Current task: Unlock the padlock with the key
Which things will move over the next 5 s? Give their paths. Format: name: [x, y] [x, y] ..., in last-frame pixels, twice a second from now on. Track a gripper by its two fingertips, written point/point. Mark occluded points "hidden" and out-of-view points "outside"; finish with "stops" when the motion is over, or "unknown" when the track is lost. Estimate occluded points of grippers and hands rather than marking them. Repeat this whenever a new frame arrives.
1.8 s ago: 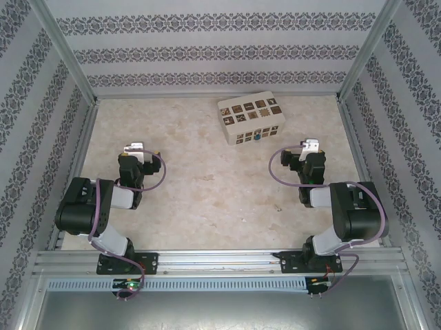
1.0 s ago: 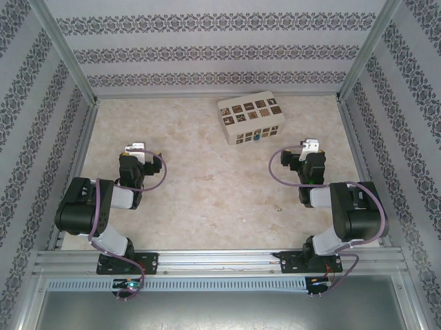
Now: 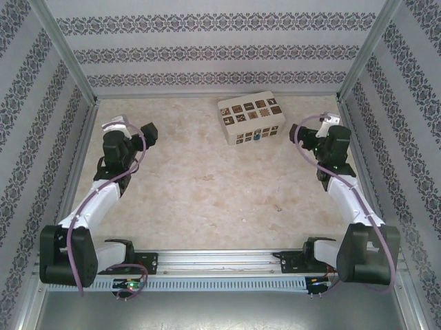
beige box with picture squares: [251, 118] [251, 118] [251, 118] [251, 118] [250, 118] [247, 120] [245, 122] [238, 129] [230, 140] [225, 149] [225, 152]
blue padlock: [257, 136] [257, 136] [257, 136] [257, 136] [256, 137] [253, 139] [250, 140] [242, 148] [231, 161] [221, 171] [218, 174]
robot's left gripper: [128, 133]/[150, 125] [170, 135]/[187, 126] [199, 133]/[215, 124] [214, 129]/[228, 120] [223, 129]/[237, 120] [223, 131]/[237, 121] [220, 134]/[234, 124] [211, 139]/[226, 129] [201, 149]/[217, 139] [193, 155]/[210, 145] [191, 154]/[208, 144]
robot's right gripper: [296, 126]/[319, 130] [290, 110]/[304, 123] [284, 102]/[295, 117] [274, 100]/[285, 114] [273, 102]/[285, 116] [271, 106]/[282, 118] [266, 109]/[278, 119] [258, 121]/[271, 129] [248, 141]/[262, 147] [238, 159]/[254, 163] [235, 167]/[251, 170]

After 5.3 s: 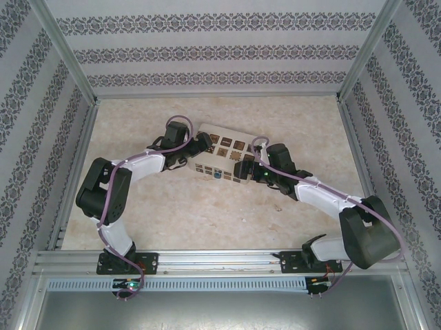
small metal key: [278, 208] [278, 208] [278, 208] [278, 208] hidden hidden hidden hidden hidden [253, 157] [249, 151]
robot's left gripper: [192, 153]/[209, 142] [186, 147]/[203, 137] [171, 155]/[189, 146] [161, 157]/[180, 148] [157, 156]/[177, 147] [155, 156]/[175, 148] [153, 157]/[174, 148] [153, 156]/[173, 148] [160, 145]/[180, 137] [181, 141]/[195, 134] [213, 136]/[221, 130]
robot's right gripper: [235, 169]/[251, 172] [245, 169]/[265, 171] [262, 177]/[280, 174] [270, 194]/[283, 181] [278, 213]/[287, 201] [278, 214]/[283, 207] [279, 211]/[281, 209] [278, 203]/[278, 203] [266, 184]/[266, 184] [255, 162]/[255, 162] [250, 148]/[250, 148]

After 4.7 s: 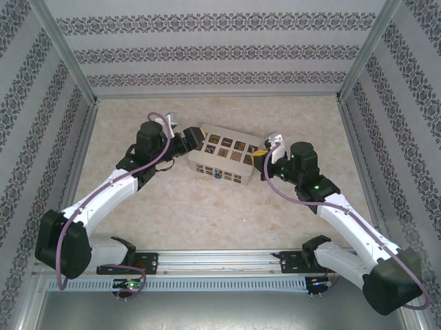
small metal key: [252, 155] [248, 148] [243, 143] [239, 139] [236, 137] [236, 138] [237, 139] [238, 140] [238, 140] [235, 137] [227, 131]
robot's left gripper: [194, 139]/[204, 134] [222, 136]/[229, 128] [237, 138]/[241, 126] [240, 137]/[243, 125] [240, 136]/[243, 125] [240, 134]/[242, 124] [239, 132]/[241, 126] [239, 131]/[240, 127] [239, 130]/[240, 128] [237, 129]/[237, 129] [224, 116]/[224, 116]
robot's right gripper: [252, 155]/[252, 155] [249, 147]/[249, 147] [244, 142]/[244, 142] [236, 135]/[236, 135] [234, 137]/[234, 137] [237, 138]/[237, 138] [238, 139]/[238, 139] [239, 140]/[239, 140] [240, 140]/[240, 140] [239, 142]/[244, 138] [244, 138]/[252, 133]

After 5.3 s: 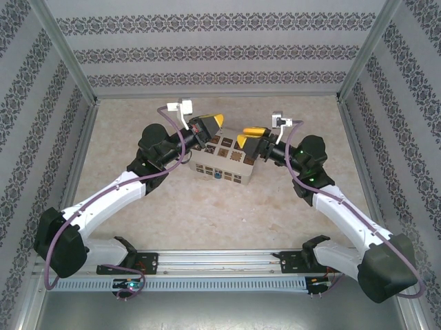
small metal key: [223, 126] [222, 126] [222, 126] [221, 127] [219, 128] [222, 133] [230, 142] [233, 151] [234, 158] stops
robot's left gripper: [221, 116]/[221, 116] [221, 116]/[221, 116] [221, 116]/[221, 116] [220, 116]/[220, 116] [219, 117]/[219, 117] [208, 115]/[213, 117] [189, 128]/[200, 131] [187, 153]/[205, 157] [194, 165]/[211, 168] [201, 170]/[215, 172] [203, 172]/[215, 173]
robot's right gripper: [238, 137]/[243, 131] [228, 135]/[231, 130] [220, 131]/[222, 128] [218, 130]/[219, 129] [218, 130]/[218, 130] [222, 131]/[222, 131] [232, 145]/[232, 145] [235, 156]/[235, 156] [236, 160]/[236, 160] [236, 164]/[236, 164] [235, 163]/[235, 163]

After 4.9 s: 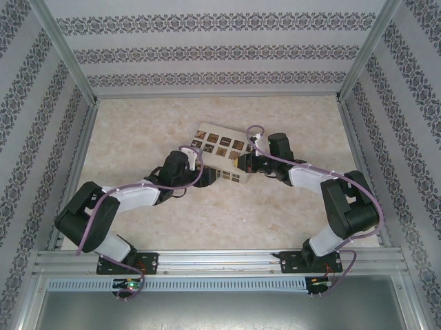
blue padlock: [216, 174] hidden hidden hidden hidden hidden hidden [225, 166] stops
small metal key: [233, 160] [233, 160] [233, 159] [233, 159] [233, 159] [235, 157] [236, 158] [235, 170] [233, 177] [231, 178] [230, 175]
robot's left gripper: [203, 171]/[215, 173] [206, 176]/[217, 177] [211, 173]/[221, 175] [215, 172]/[222, 173] [217, 172]/[222, 173] [218, 172]/[222, 172] [219, 170]/[222, 170] stops
robot's right gripper: [235, 163]/[235, 163] [234, 163]/[234, 163] [234, 162]/[234, 162] [234, 162]/[234, 162] [234, 162]/[234, 162] [235, 163]/[235, 163] [237, 159]/[237, 159] [237, 172]/[237, 172] [235, 182]/[235, 182] [231, 181]/[231, 181] [231, 180]/[231, 180]

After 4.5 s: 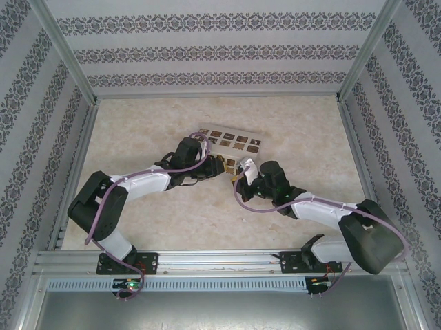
blue padlock: [225, 166] [225, 166] [225, 166] [225, 166] [225, 166] [225, 166] [225, 165] [223, 164] [224, 165] [211, 171] [214, 172]
small metal key: [231, 178] [230, 175] [229, 173] [228, 170] [228, 169] [231, 168] [236, 159] [235, 141] [234, 144] [225, 155] [225, 155]
robot's left gripper: [222, 169]/[225, 169] [222, 169]/[225, 168] [222, 169]/[225, 168] [222, 169]/[225, 168] [222, 168]/[224, 167] [223, 167]/[225, 166] [211, 162]/[219, 160] [190, 160]/[205, 159] [185, 164]/[202, 163] [184, 173]/[201, 172] [190, 175]/[206, 177]
robot's right gripper: [232, 181]/[232, 181] [231, 180]/[231, 180] [230, 177]/[230, 177] [229, 175]/[229, 175] [229, 173]/[229, 173] [230, 171]/[230, 171] [239, 160]/[239, 160] [237, 143]/[237, 143] [236, 148]/[236, 148] [226, 158]/[226, 158] [227, 158]/[227, 158]

